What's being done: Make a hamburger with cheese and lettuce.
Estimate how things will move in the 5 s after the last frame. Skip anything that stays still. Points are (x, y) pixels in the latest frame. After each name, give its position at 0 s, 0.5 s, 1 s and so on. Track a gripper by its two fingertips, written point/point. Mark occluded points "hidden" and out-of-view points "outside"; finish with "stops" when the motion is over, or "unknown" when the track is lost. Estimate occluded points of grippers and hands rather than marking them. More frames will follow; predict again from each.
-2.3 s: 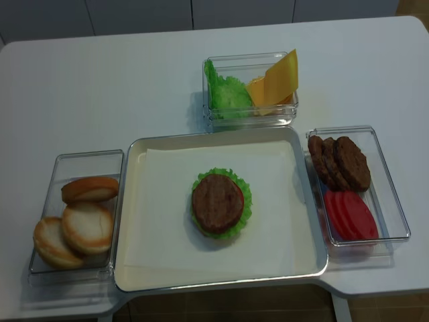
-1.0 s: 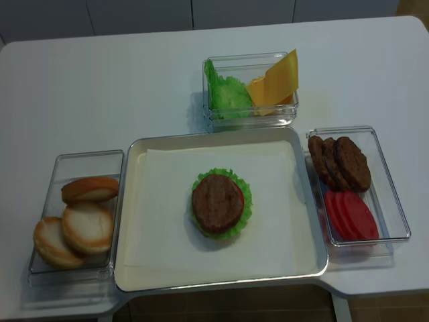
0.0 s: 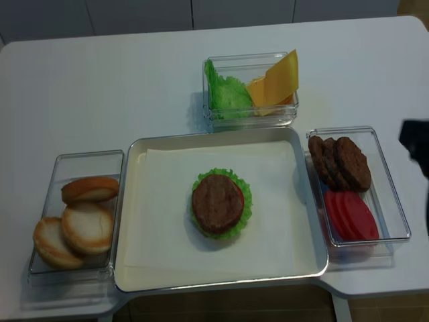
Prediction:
yellow cheese slice: (281, 79) (281, 79) (281, 79) (281, 79) (281, 79) (281, 79) (286, 69) (292, 44) (271, 75) (243, 124) (226, 169)
black robot gripper: outside outside (296, 52)/(310, 58) (289, 67)/(301, 74) (290, 68)/(295, 71) (290, 67)/(293, 68) (290, 54)/(293, 55) (293, 26)/(296, 28) (270, 54)/(274, 56) (241, 102)/(245, 104) (221, 149)/(224, 151)

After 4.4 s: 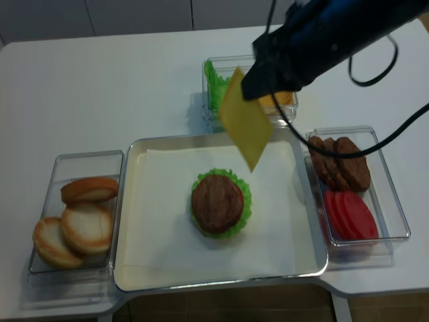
yellow cheese slice: (245, 119) (228, 164) (213, 205) (214, 201) (215, 197) (216, 194) (216, 197) (215, 199) (214, 200) (214, 203) (215, 199)
black robot gripper: (243, 97)/(247, 99) (223, 144)/(227, 146) (205, 187)/(208, 189) (208, 181)/(212, 183) (212, 175)/(215, 177) (214, 171)/(218, 173) (216, 174)/(219, 176) (217, 177)/(221, 179) (218, 179)/(221, 180) (217, 183)/(223, 182) (217, 178)/(230, 173)

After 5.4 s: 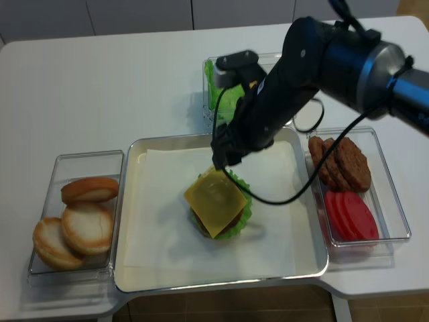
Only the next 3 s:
black robot gripper: (217, 169)/(234, 164) (262, 149)/(289, 137) (355, 109)/(388, 109) outside outside outside outside

